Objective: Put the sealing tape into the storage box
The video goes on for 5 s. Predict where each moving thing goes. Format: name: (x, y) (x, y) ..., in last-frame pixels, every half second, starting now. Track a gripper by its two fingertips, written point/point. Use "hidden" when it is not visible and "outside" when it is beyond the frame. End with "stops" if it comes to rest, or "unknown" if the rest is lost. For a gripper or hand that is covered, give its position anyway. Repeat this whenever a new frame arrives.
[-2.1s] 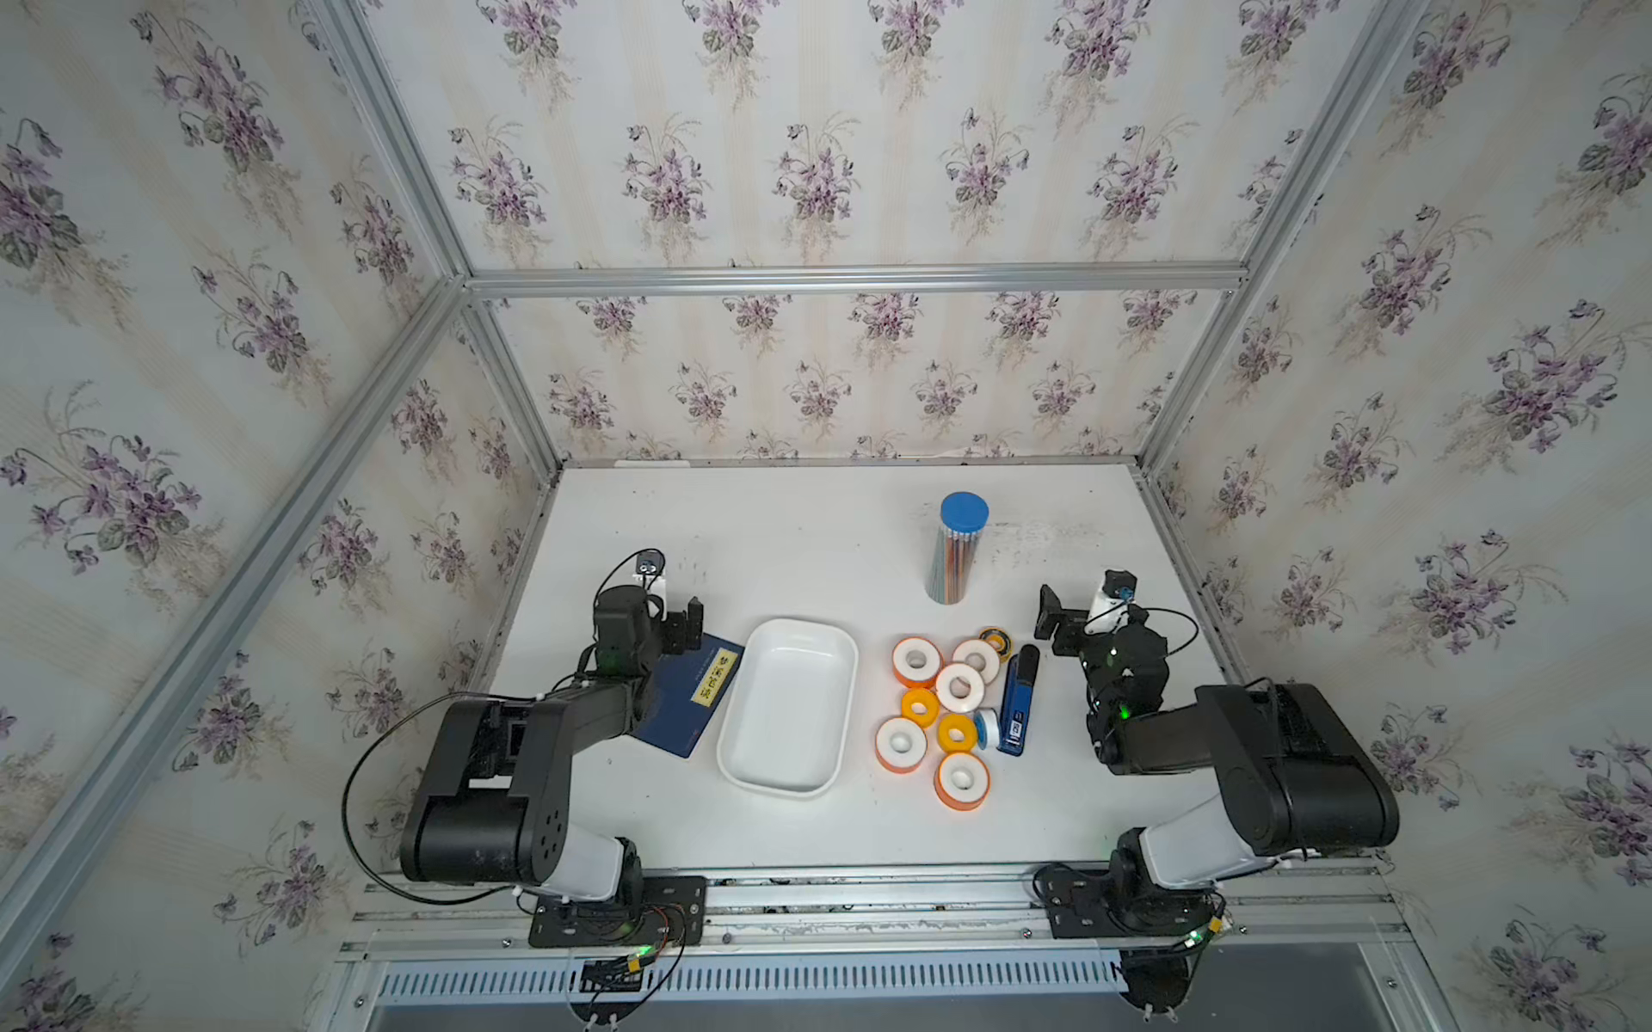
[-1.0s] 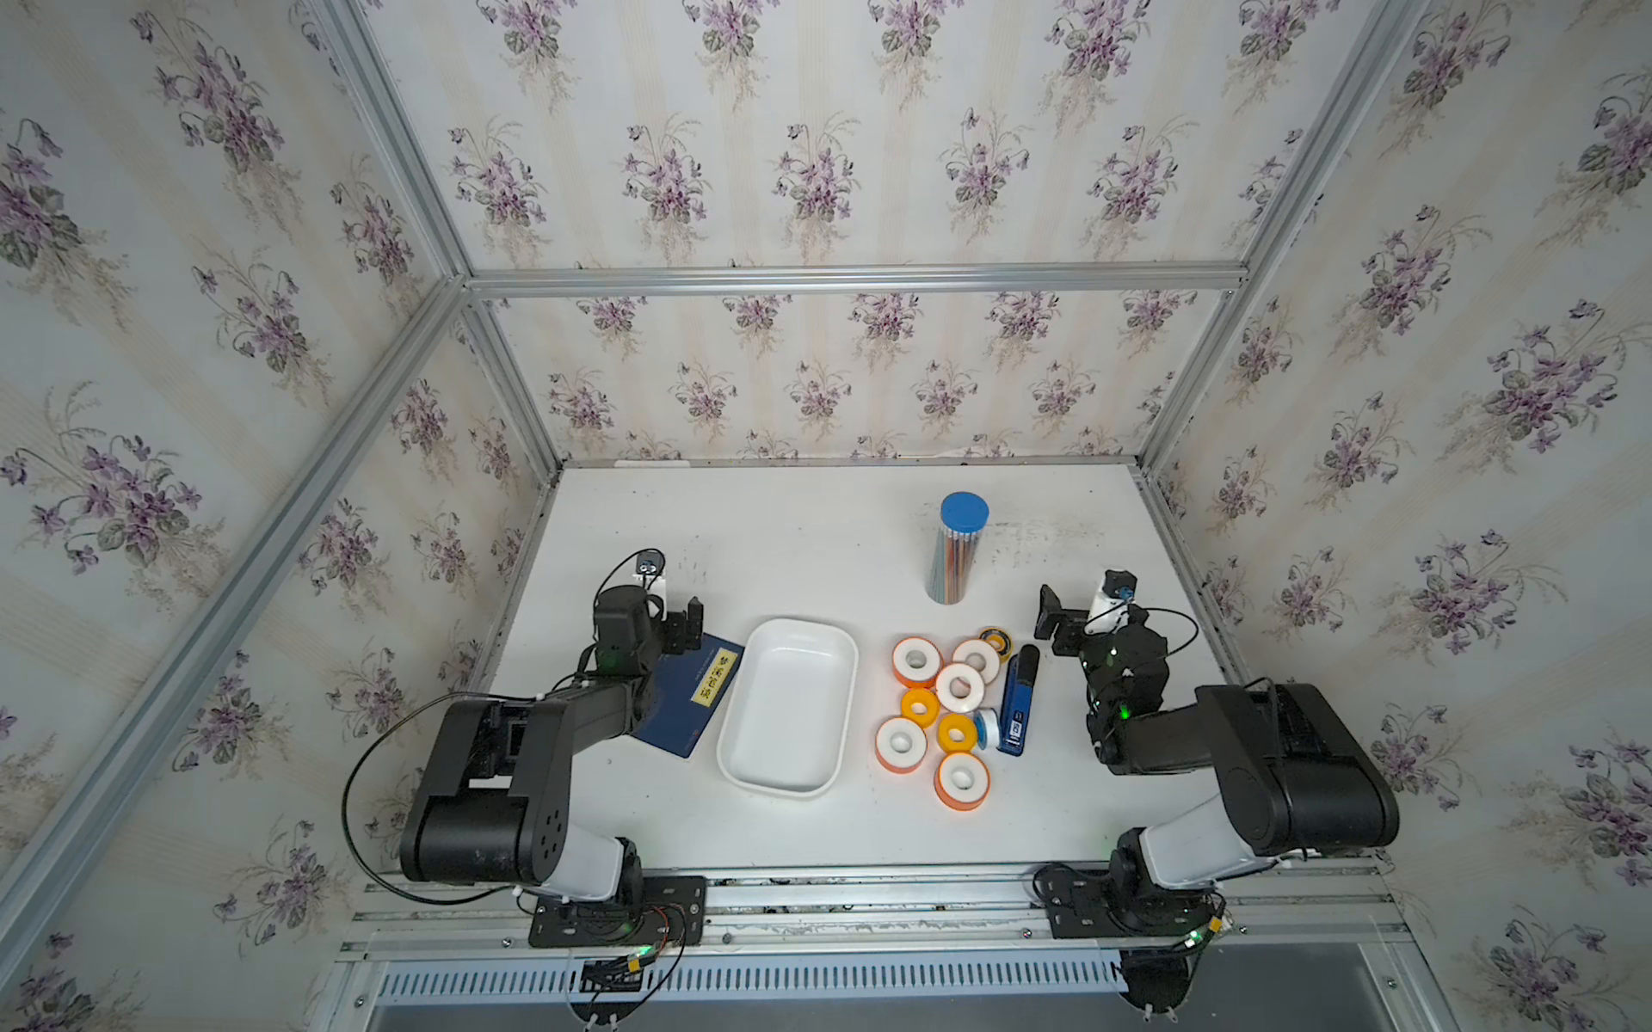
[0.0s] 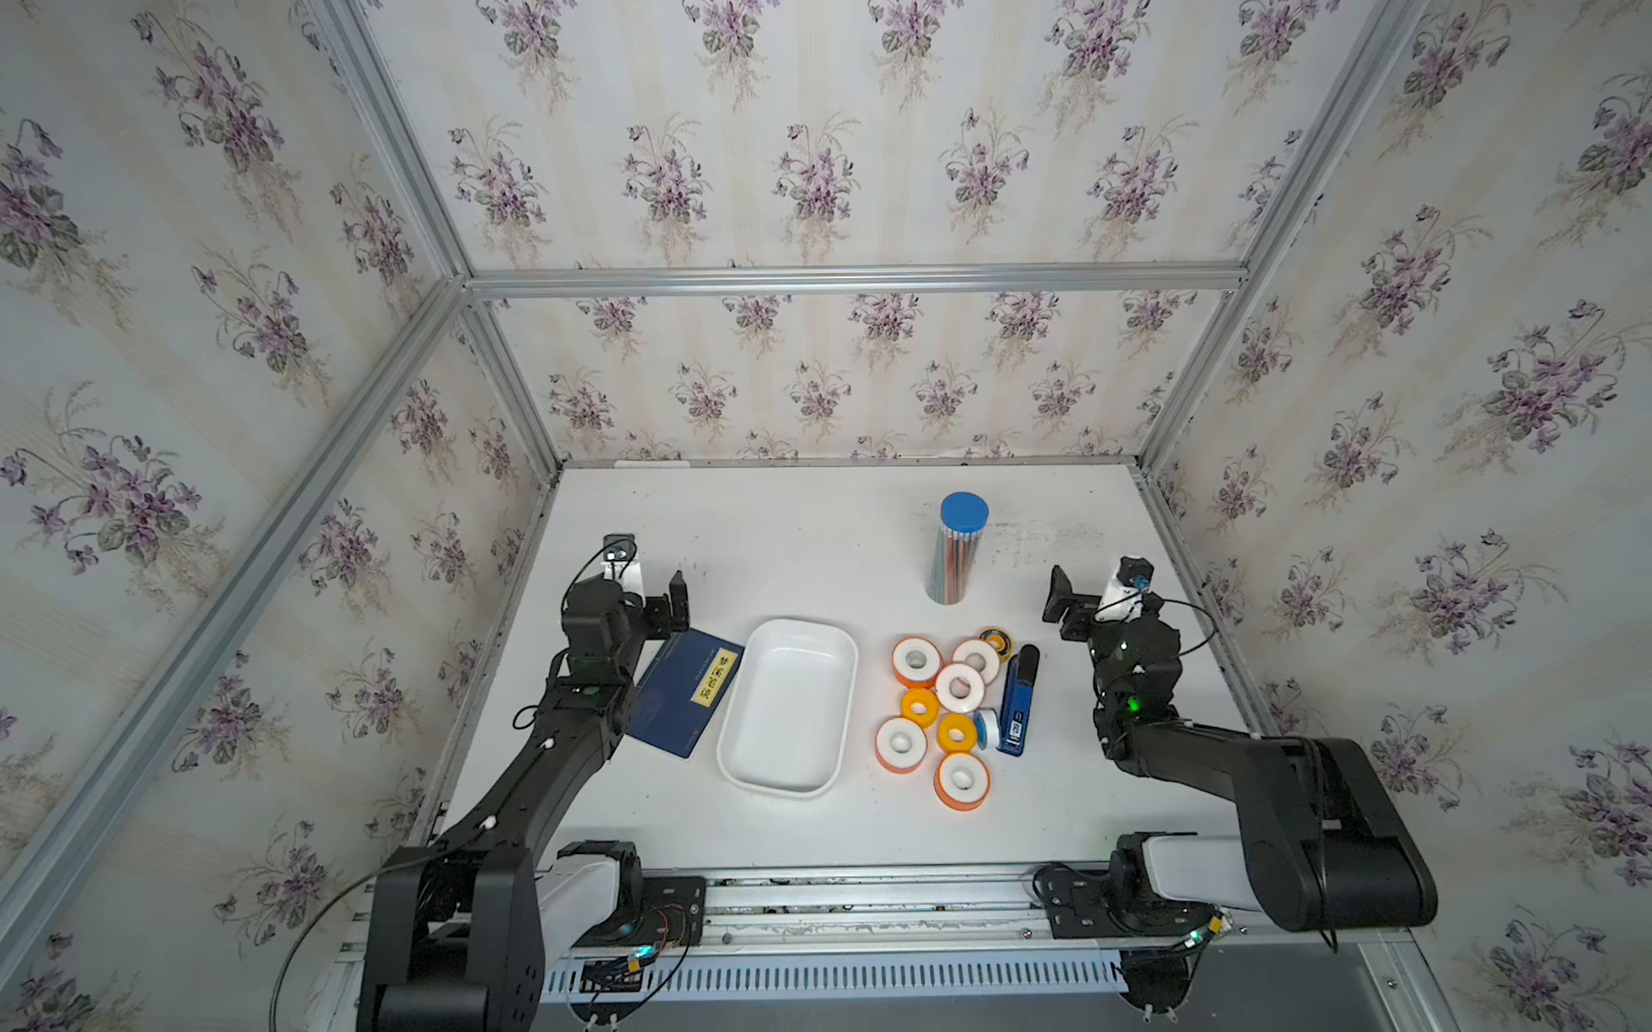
white storage box: (787, 704) (787, 704) (787, 704) (796, 702) (819, 698) stops
robot's left gripper: (613, 576)/(680, 577) (634, 589)/(696, 576) (707, 705)/(755, 698) (738, 702)/(747, 701) (766, 697)/(768, 697) (750, 695)/(788, 692) (705, 653)/(762, 656) (693, 685)/(760, 706) stops
robot's right gripper: (1055, 569)/(1120, 574) (1078, 564)/(1134, 584) (1071, 633)/(1117, 656) (1063, 641)/(1107, 664) (1061, 641)/(1104, 664) (1058, 641)/(1102, 665) (1002, 623)/(1047, 633) (903, 665)/(958, 645) (886, 672)/(939, 646) (894, 676)/(936, 654) (895, 656)/(935, 637)

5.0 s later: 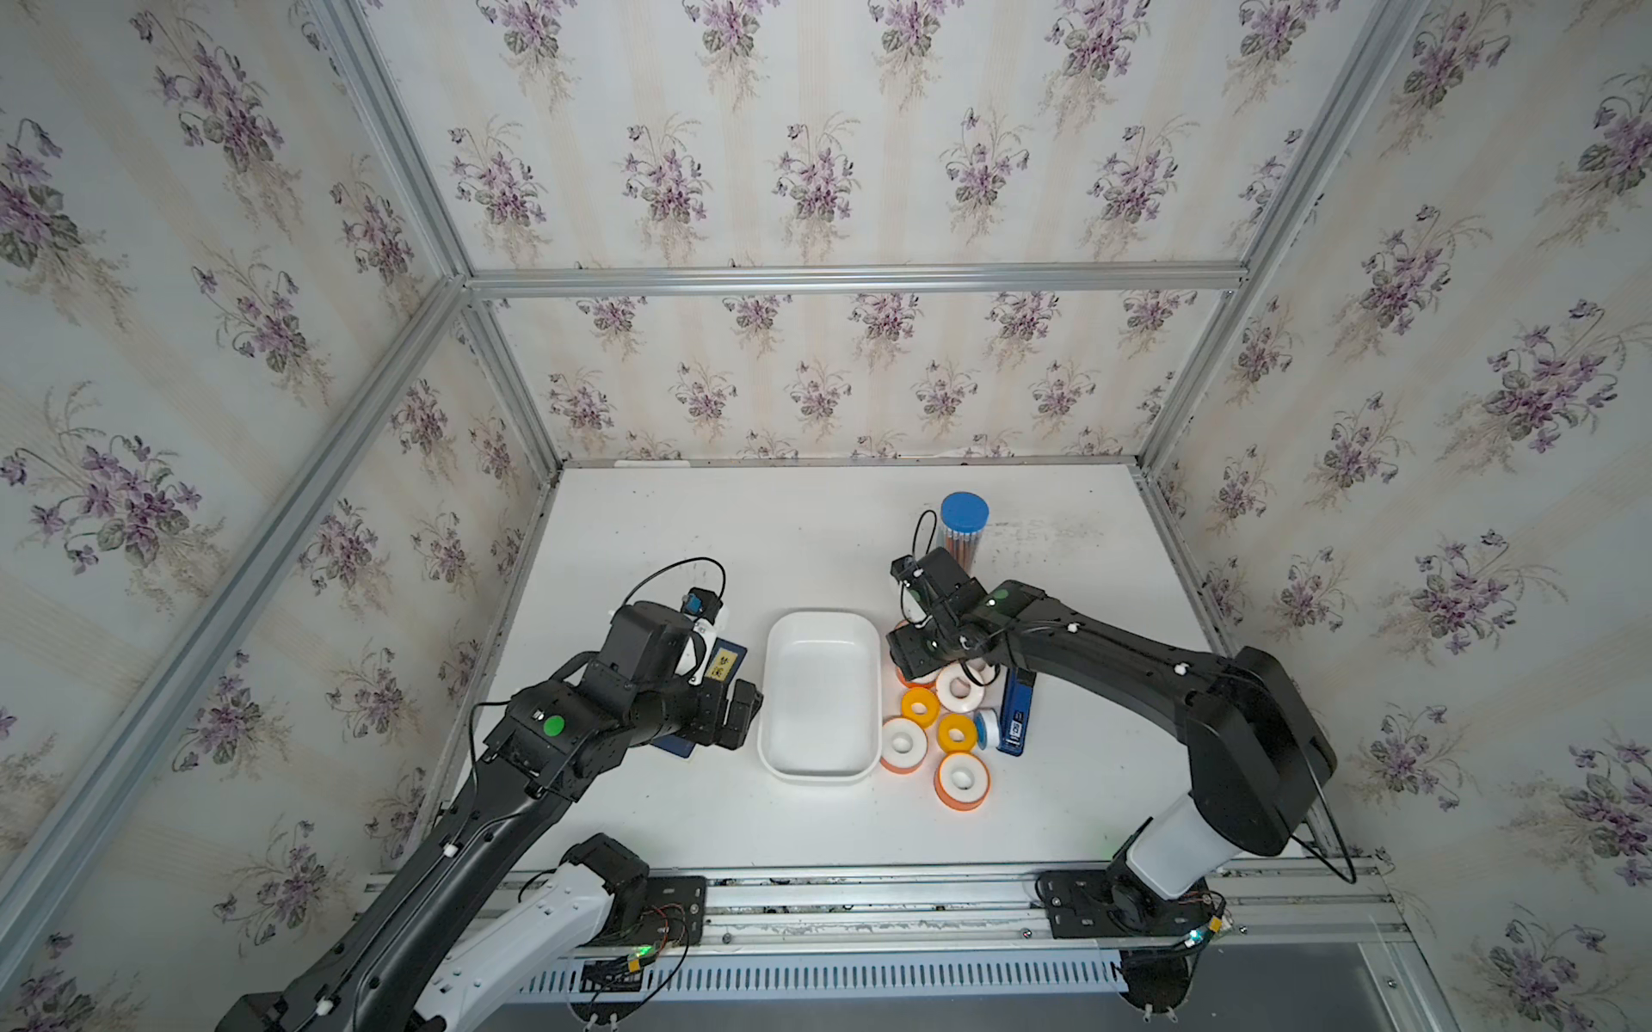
orange-rimmed white tape roll: hidden (844, 648) hidden hidden (803, 663) (803, 660) (803, 660) (803, 660) hidden (803, 660) (803, 660)
robot's left gripper: (693, 680)/(760, 701) (687, 678)/(755, 697) (683, 676)/(752, 695) (683, 676)/(752, 695) (683, 676)/(752, 695) (681, 675)/(750, 694) (748, 682)/(808, 710) (882, 651)/(944, 686) (919, 655)/(979, 688) (930, 665)/(988, 697) (938, 675)/(985, 701)
robot's right gripper: (895, 656)/(935, 637) (825, 664)/(862, 639) (784, 674)/(820, 651) (782, 672)/(819, 652) (776, 671)/(825, 645) (852, 635)/(906, 613) (1017, 642)/(1073, 656) (1046, 652)/(1100, 679) stops

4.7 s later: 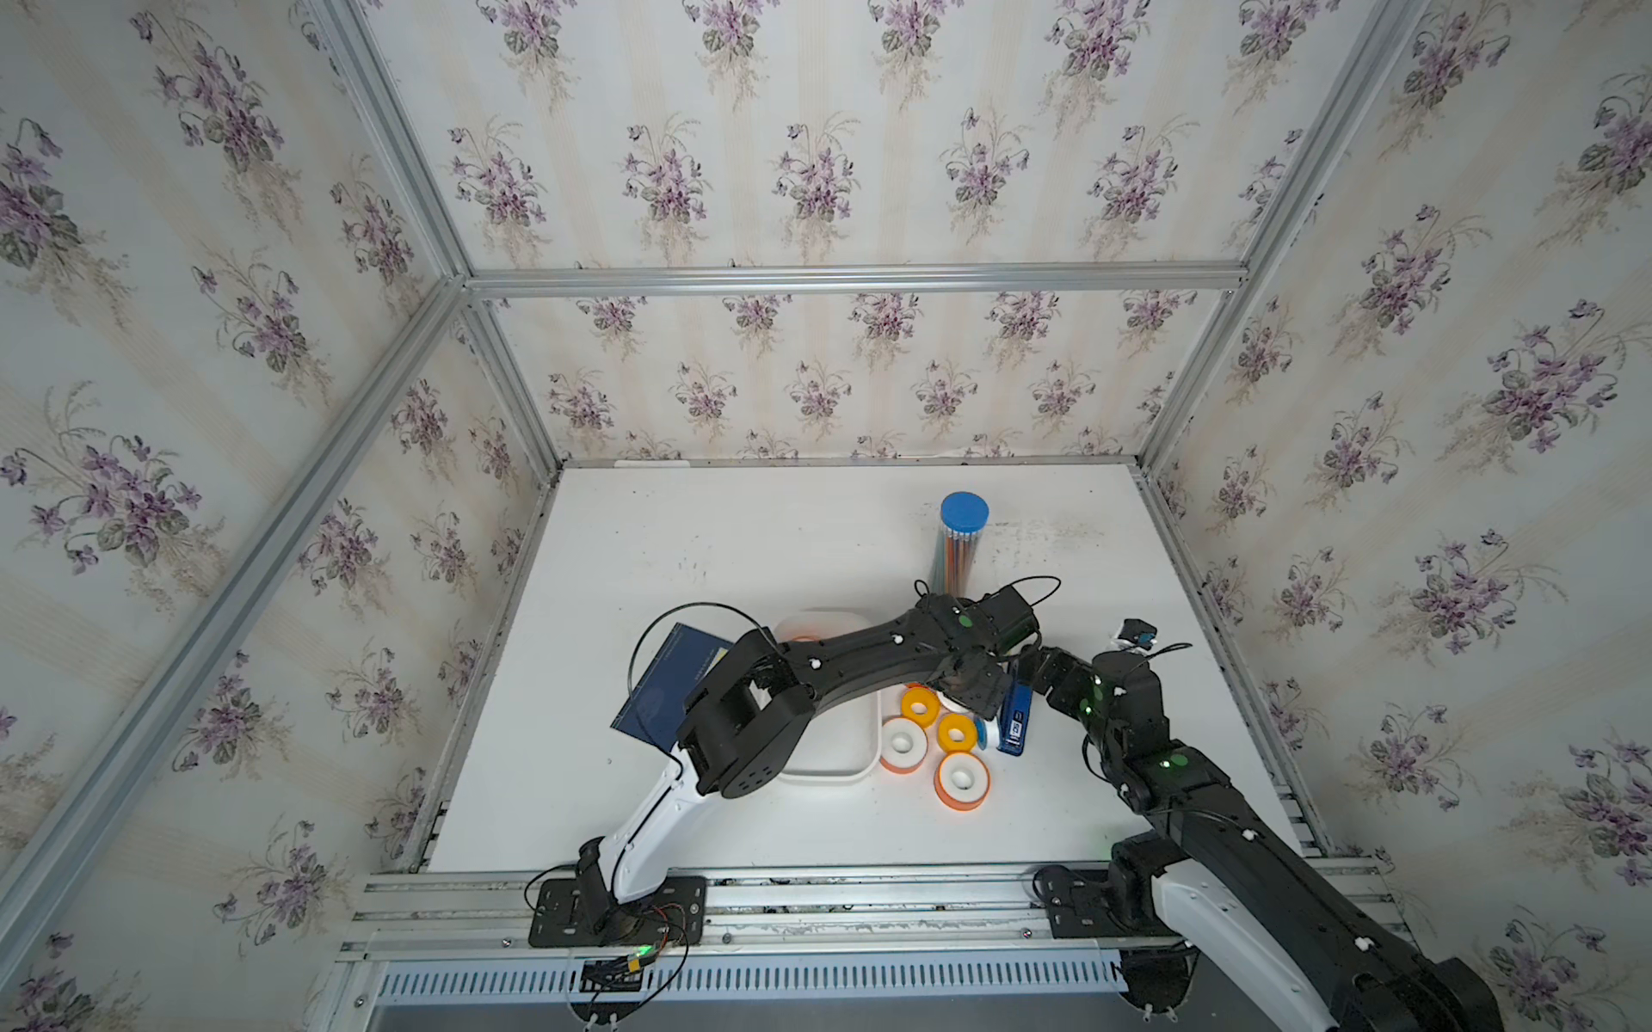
orange-rimmed white tape roll: (958, 686) (958, 686) hidden hidden hidden (834, 704) (831, 707) (834, 705) (837, 704) stops
robot's left gripper: (933, 671)/(985, 699) (941, 678)/(982, 701) (939, 658)/(980, 681) (820, 659)/(862, 680) (801, 696)/(841, 717) (820, 690)/(859, 710) (814, 688)/(859, 711) (803, 690)/(846, 711) (798, 720)/(799, 720) (809, 712)/(811, 713) (818, 706)/(820, 707)

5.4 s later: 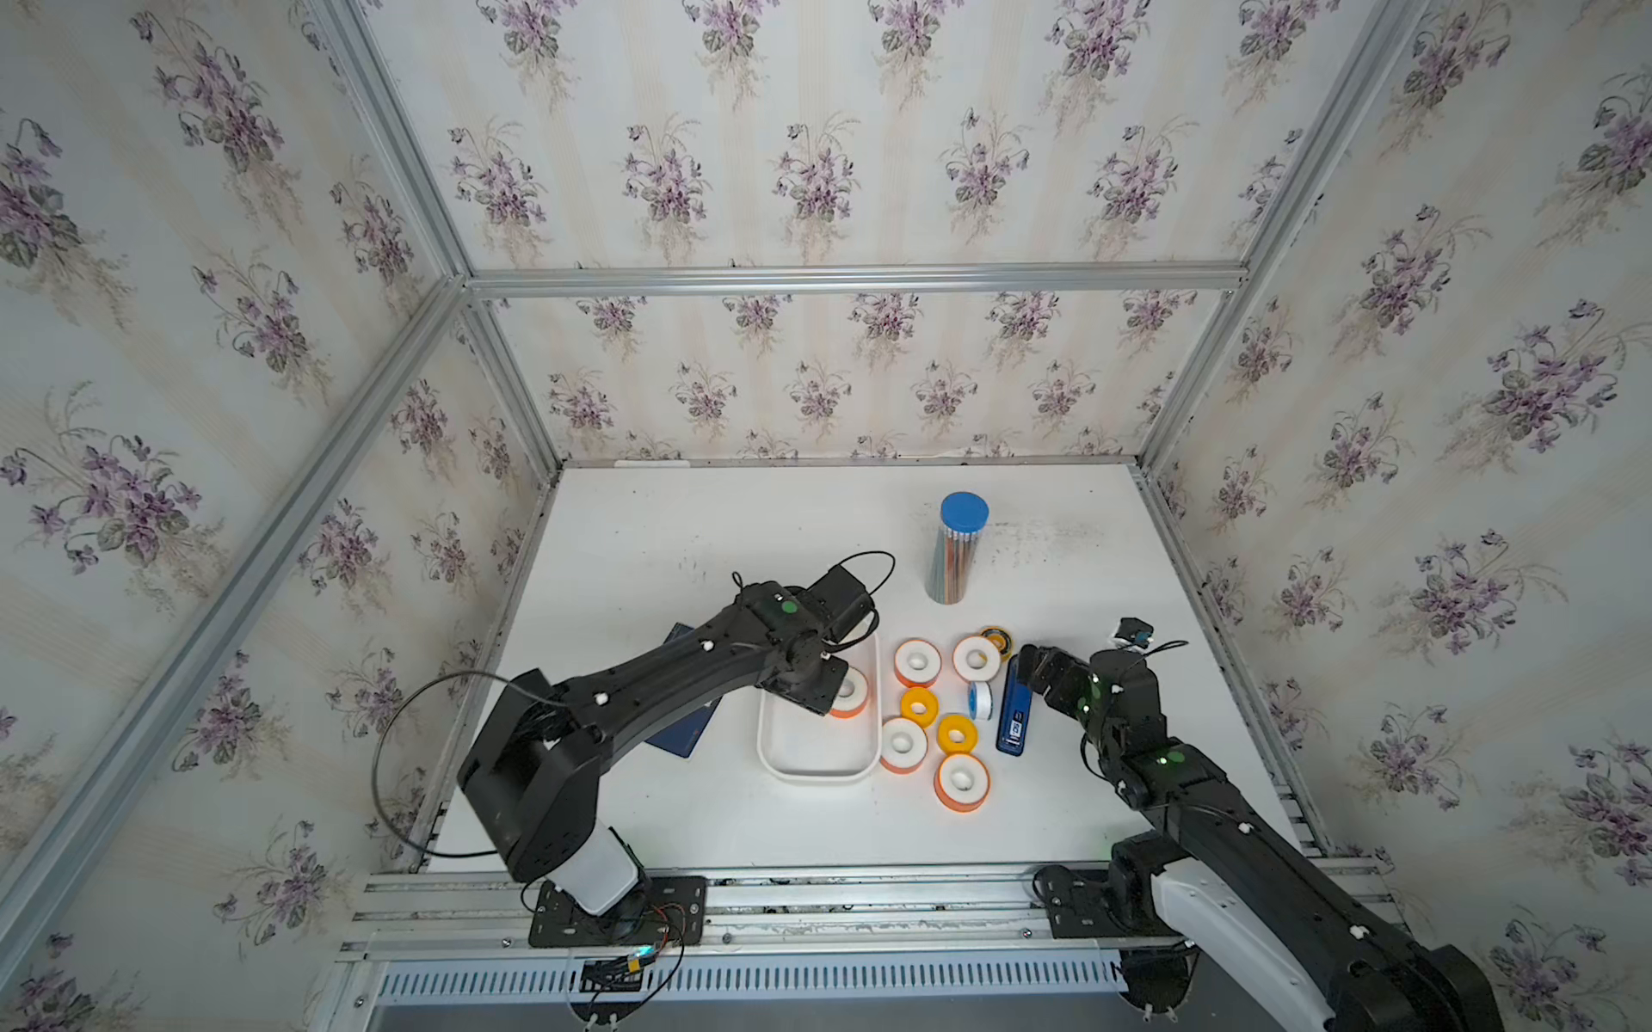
small blue-and-white tape roll: (978, 699) (978, 699) (978, 699) (978, 700) (978, 702) (978, 697) (976, 686) hidden hidden (973, 659) hidden
robot's left gripper: (792, 684)/(822, 697) (683, 686)/(754, 710) (677, 684)/(749, 706) (679, 683)/(751, 706) (679, 684)/(752, 706) (680, 684)/(752, 706) (678, 683)/(750, 705) (671, 682)/(745, 703) stops
robot's right gripper: (1041, 651)/(1094, 677) (1014, 619)/(1067, 635) (937, 639)/(997, 636) (945, 659)/(1006, 653) (949, 666)/(1002, 659) (950, 656)/(995, 651) (918, 644)/(965, 634) (844, 683)/(887, 664) (800, 725)/(841, 703) (784, 731)/(823, 709) (772, 724)/(813, 701)

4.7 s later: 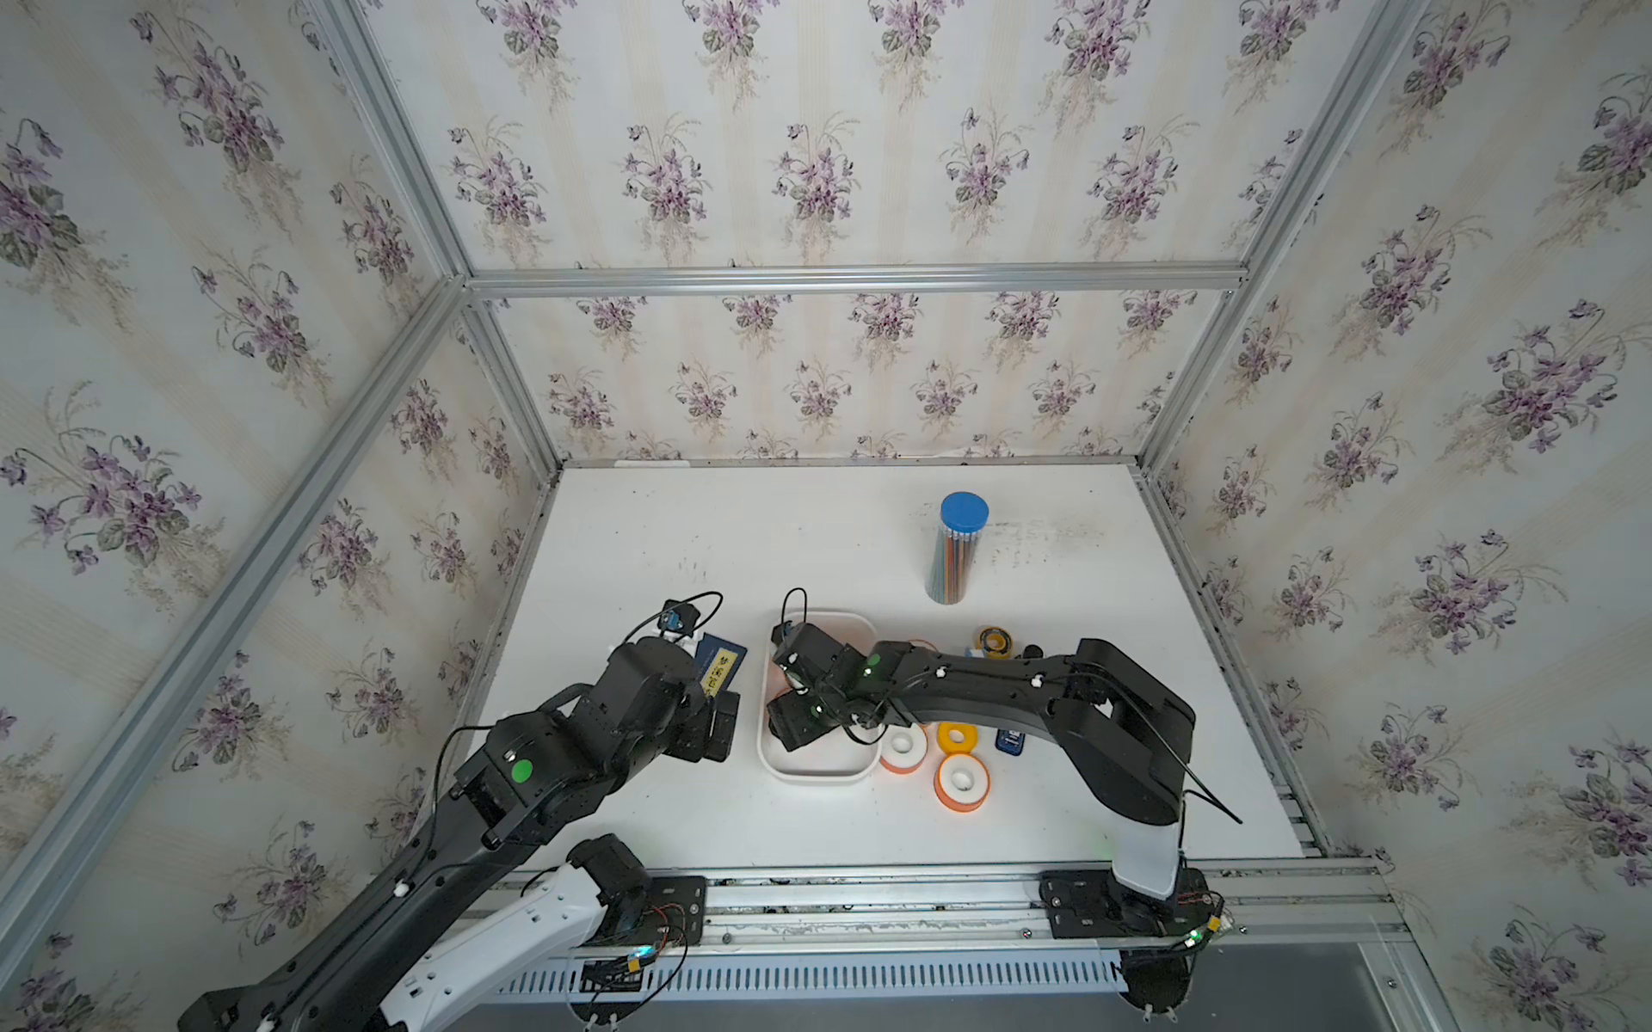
orange-rimmed white tape roll: (960, 779) (960, 779) (960, 779) (960, 779) (960, 779) (960, 779) (960, 779) (960, 779) (960, 779) (958, 777) (929, 761)
robot's left gripper: (662, 681)/(737, 700) (663, 681)/(738, 701) (664, 681)/(738, 701) (695, 685)/(763, 711) (830, 705)/(884, 743) (922, 736)/(978, 787) (934, 754)/(987, 806) (941, 763)/(986, 808) (944, 763)/(985, 802) (945, 762)/(981, 795) (920, 746)/(956, 779)
robot's right gripper: (773, 728)/(813, 706) (770, 724)/(815, 699) (773, 708)/(820, 680) (898, 656)/(949, 642) (1013, 656)/(1063, 667) (1029, 659)/(1081, 676) (1031, 659)/(1083, 678) (1039, 665)/(1093, 685) (1067, 658)/(1114, 687) stops

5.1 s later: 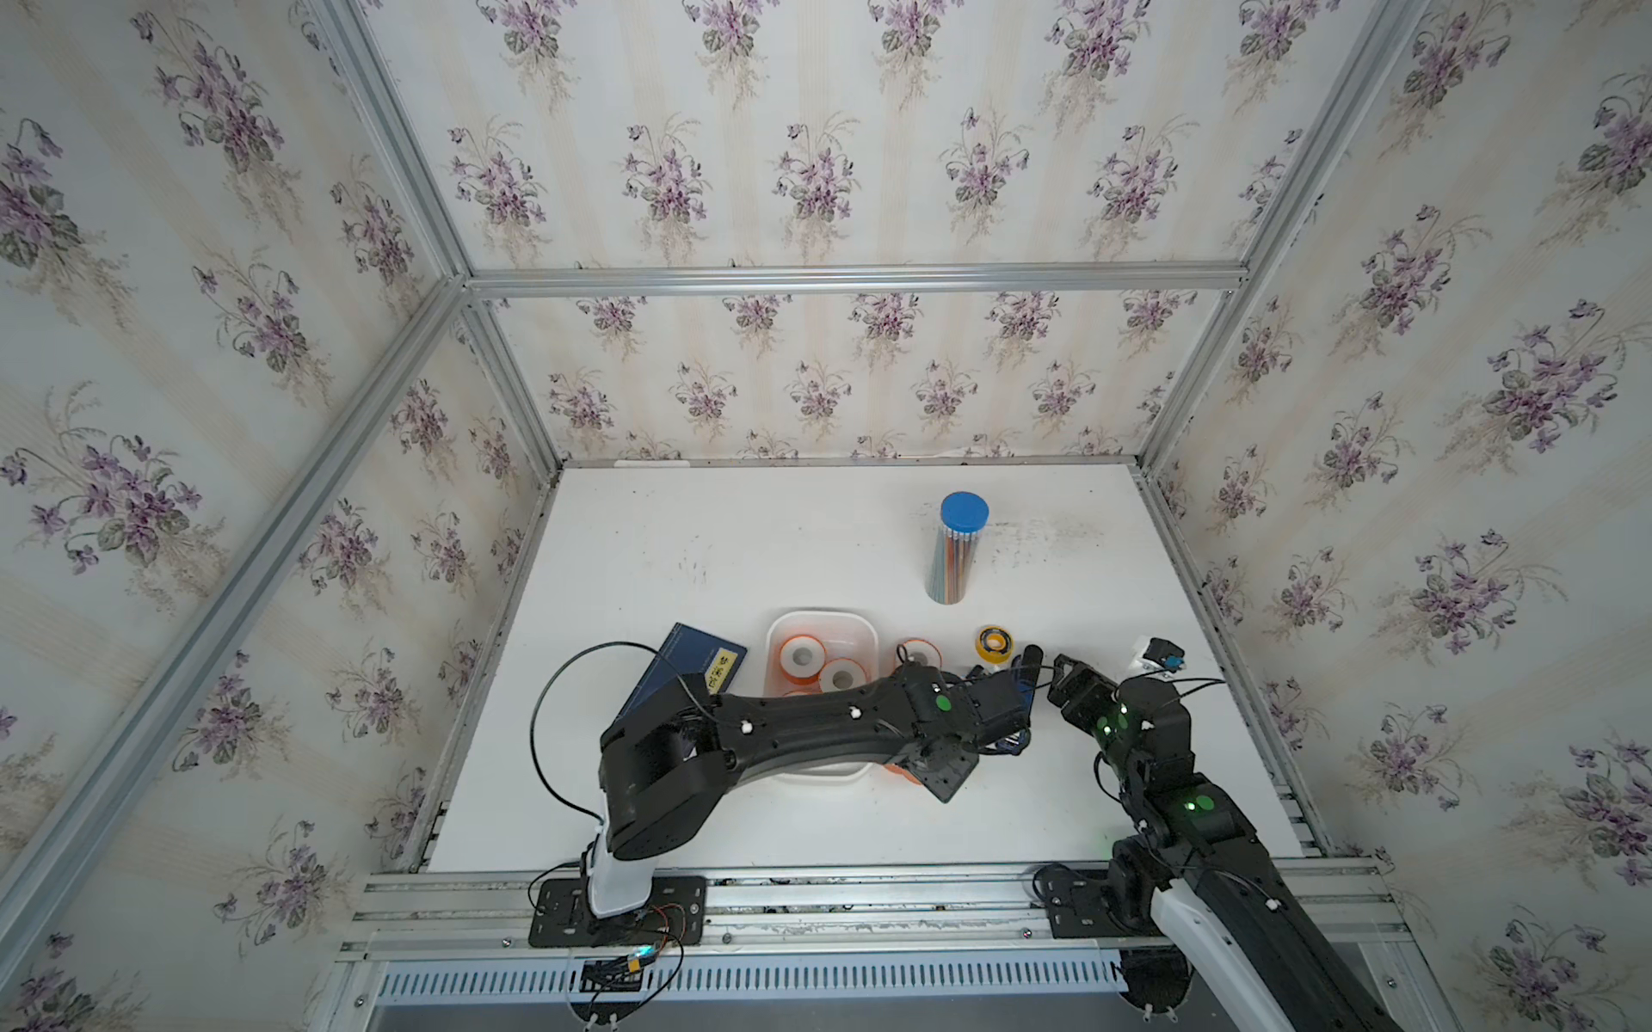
orange-rimmed white tape roll: (924, 759) (852, 740) (842, 741) (844, 743) (843, 743) (842, 743) (842, 743) (842, 743) (842, 743) (831, 738) (826, 738)
robot's left gripper: (908, 740)/(945, 773) (824, 721)/(863, 746) (826, 731)/(864, 754) (827, 733)/(865, 756) (821, 725)/(872, 755) (802, 710)/(858, 740) (722, 696)/(785, 719) stops
robot's right gripper: (1059, 659)/(1104, 686) (1059, 660)/(1103, 686) (1058, 660)/(1102, 687) (1056, 660)/(1100, 687) (1056, 660)/(1100, 686) (1045, 652)/(1088, 673) (933, 680)/(980, 676) (900, 749)/(947, 728) (891, 768)/(940, 742) (881, 768)/(927, 739) (878, 764)/(920, 739)

